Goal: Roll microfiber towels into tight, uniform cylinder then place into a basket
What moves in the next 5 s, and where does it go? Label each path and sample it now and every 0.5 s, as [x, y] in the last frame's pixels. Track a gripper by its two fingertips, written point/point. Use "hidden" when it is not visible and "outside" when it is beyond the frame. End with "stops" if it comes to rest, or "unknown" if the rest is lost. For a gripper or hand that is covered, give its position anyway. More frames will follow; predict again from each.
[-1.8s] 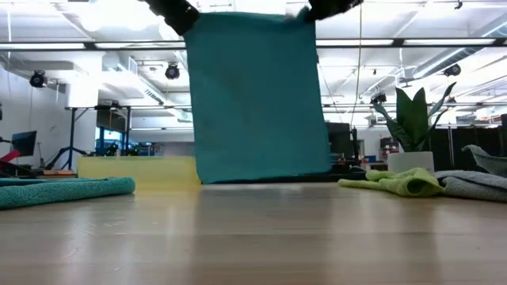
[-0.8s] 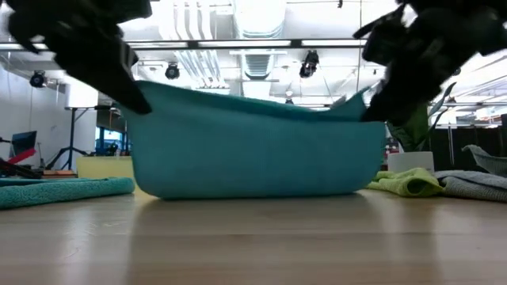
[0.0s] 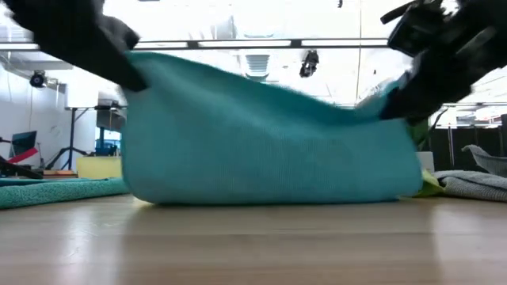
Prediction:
teal waffle-weave towel: [261, 144] [280, 169] [281, 173] [272, 166] [268, 167] [268, 171] [269, 176] [269, 180] [271, 182] stops
robot's left gripper: [156, 83]/[156, 83] [174, 147]/[174, 147] [191, 142]/[191, 142] [188, 128]/[188, 128] [185, 126]/[185, 126] [182, 138]/[182, 138] [186, 151]/[186, 151] [191, 158]/[191, 158] [198, 168]/[198, 168] [195, 158]/[199, 164] [196, 160]/[200, 167]
robot's right gripper: [378, 120]/[378, 120] [366, 154]/[366, 154] [358, 153]/[358, 153] [350, 148]/[350, 148] [341, 147]/[341, 147] [331, 169]/[331, 169] [325, 179]/[325, 179] [329, 179]/[329, 179] [336, 185]/[337, 184] [336, 184]/[340, 180] [335, 182]/[340, 178]

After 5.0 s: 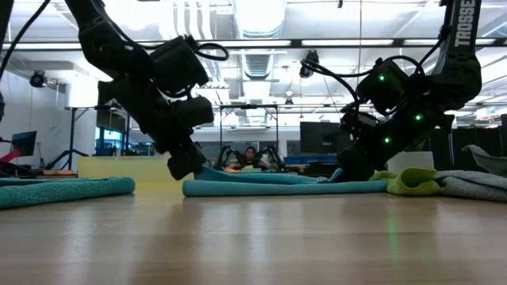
teal waffle-weave towel: [275, 183] [276, 183] [279, 184] [282, 184] [286, 183] [289, 183] [291, 182] [292, 182] [289, 182] stops
robot's left gripper: [196, 160]/[200, 167] [208, 161]/[212, 167] [230, 150]/[233, 155] [249, 181]/[253, 187] [248, 183]/[251, 190] [248, 182]/[251, 189] [248, 182]/[251, 189] [248, 182]/[251, 189] [248, 182]/[251, 189] [239, 178]/[241, 186] [237, 179]/[239, 186]
robot's right gripper: [335, 182]/[340, 178] [331, 178]/[336, 175] [331, 178]/[342, 171] [330, 176]/[342, 171] [334, 170]/[348, 165] [335, 168]/[348, 161] [343, 163]/[356, 153] [341, 166]/[352, 158] [362, 153]/[369, 159] [360, 173]/[366, 182] [354, 160]/[361, 177]

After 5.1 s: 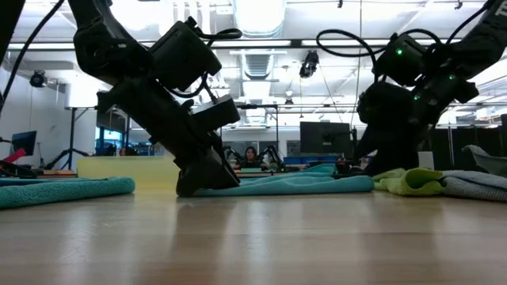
teal waffle-weave towel: [286, 183] [286, 183] [286, 183] [287, 183] [293, 183] [290, 183] [269, 184] [257, 184] [257, 184] [257, 184] [267, 183]
lime green towel: [402, 182] [402, 183] [402, 183] [402, 183] [406, 183] [412, 184] [410, 184] [406, 184] stops
robot's left gripper: [237, 179]/[239, 186] [237, 179]/[239, 187] [237, 180]/[239, 187] [236, 181]/[239, 188] [236, 181]/[238, 188] [227, 185]/[229, 193] [203, 181]/[202, 190] [206, 176]/[206, 185] stops
robot's right gripper: [357, 160]/[364, 178] [363, 169]/[368, 186] [350, 157]/[354, 174] [366, 177]/[368, 187] [379, 180]/[377, 185] [411, 178]/[405, 184] [383, 189]/[380, 188] [356, 169]/[350, 163] [334, 189]/[328, 181] [335, 186]/[333, 185] [340, 180]/[340, 179]

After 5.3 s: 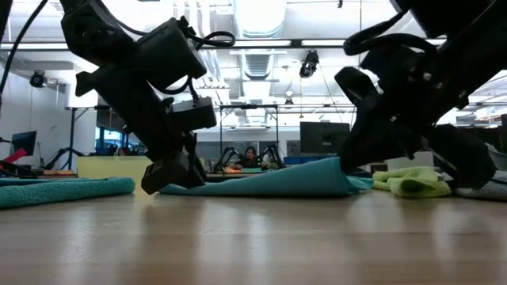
robot's left gripper: [205, 177]/[205, 185] [203, 178]/[203, 186] [205, 178]/[205, 186] [206, 173]/[206, 181] [180, 145]/[180, 152] [185, 159]/[182, 167] [184, 155]/[188, 154] [170, 183]/[176, 180] [168, 181]/[174, 176] [179, 175]/[184, 168] [181, 174]/[182, 172]
robot's right gripper: [337, 168]/[337, 168] [343, 168]/[343, 168] [360, 186]/[358, 185] [357, 168]/[349, 161] [336, 156]/[335, 150] [332, 155]/[327, 152] [332, 149]/[325, 146] [361, 182]/[351, 177] [369, 190]/[359, 184] [370, 191]/[362, 186] [371, 192]/[364, 188]

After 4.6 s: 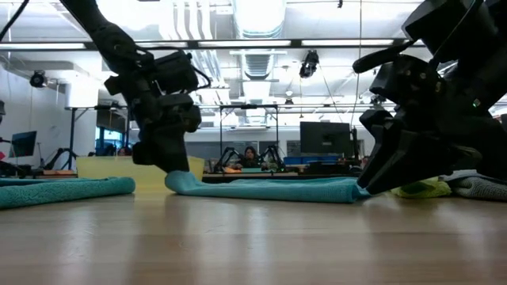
teal waffle-weave towel: [275, 188] [273, 187] [258, 186] [246, 185] [246, 185] [244, 184] [229, 187] [220, 189] [219, 190] [219, 190] [213, 191]
robot's left gripper: [179, 176]/[184, 169] [182, 172]/[182, 172] [176, 152]/[176, 152] [158, 158]/[158, 158] [157, 154]/[157, 154] [159, 136]/[159, 136] [125, 146]/[125, 146] [114, 174]/[114, 174] [114, 172]/[114, 172] [115, 171]/[115, 171] [106, 174]/[106, 174]
robot's right gripper: [370, 191]/[362, 186] [371, 193]/[364, 188] [371, 193]/[364, 189] [368, 191]/[362, 187] [370, 181]/[367, 181] [376, 163]/[378, 173] [385, 176]/[388, 185] [378, 169]/[381, 178] [374, 172]/[378, 182] [370, 177]/[376, 187] [352, 177]/[365, 201]

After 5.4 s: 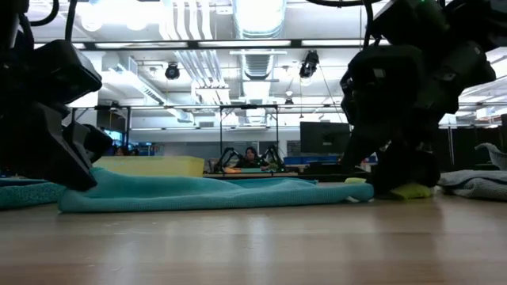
teal waffle-weave towel: [208, 192] [216, 192] [224, 192] [229, 190] [228, 187] [245, 194] [269, 194] [276, 193] stops
robot's left gripper: [97, 180]/[97, 180] [97, 183]/[97, 183] [98, 183]/[98, 183] [95, 182]/[95, 182] [71, 175]/[71, 175] [56, 198]/[56, 198] [126, 147]/[126, 147] [169, 146]/[167, 151] [179, 149]/[169, 167] [175, 166]/[164, 183] [153, 188]/[138, 202]
robot's right gripper: [347, 168]/[361, 196] [349, 167]/[359, 188] [354, 183]/[355, 185] [396, 199]/[396, 199] [412, 202]/[411, 202] [424, 206]/[424, 206] [441, 174]/[436, 182] [380, 81]/[373, 106] [279, 170]/[280, 178] [243, 172]/[244, 172] [243, 187]/[243, 187]

